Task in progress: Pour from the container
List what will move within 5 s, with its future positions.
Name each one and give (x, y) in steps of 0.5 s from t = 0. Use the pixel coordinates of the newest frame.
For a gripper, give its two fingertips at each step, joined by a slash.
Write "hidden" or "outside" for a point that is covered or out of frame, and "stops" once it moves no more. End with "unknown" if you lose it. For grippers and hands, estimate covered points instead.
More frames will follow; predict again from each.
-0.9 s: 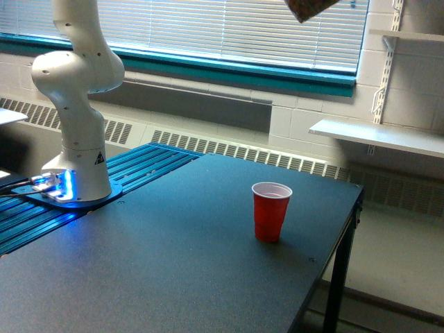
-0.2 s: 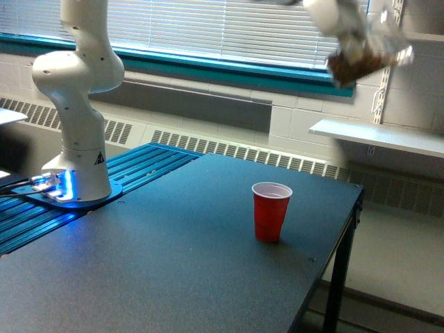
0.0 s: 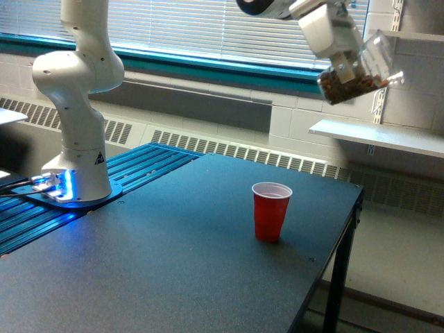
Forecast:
clear plastic container: (359, 69) (350, 49) (323, 62) (303, 78) (284, 93) (265, 108) (256, 120) (247, 131) (242, 138) (240, 145) (240, 150)
brown granular pieces: (345, 85) (335, 67) (312, 78) (292, 93) (272, 107) (255, 121) (246, 132) (237, 142) (231, 148) (230, 154) (232, 158)
gripper: (350, 82)/(351, 82) (340, 62)/(342, 62) (317, 74)/(318, 74) (299, 90)/(300, 90) (279, 103)/(280, 103) (262, 117)/(262, 117) (253, 128)/(253, 128) (244, 137)/(243, 137) (239, 143)/(239, 143) (236, 150)/(235, 150) (238, 153)/(237, 153)

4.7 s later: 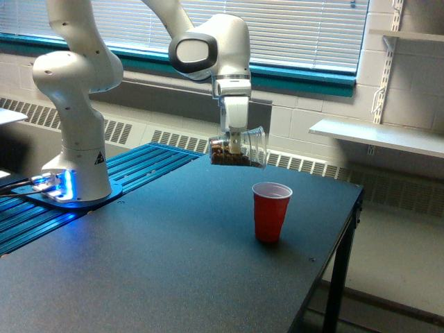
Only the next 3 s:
brown granular pieces: (230, 157) (233, 159) (237, 161) (243, 166) (256, 184) (267, 209) (273, 226)

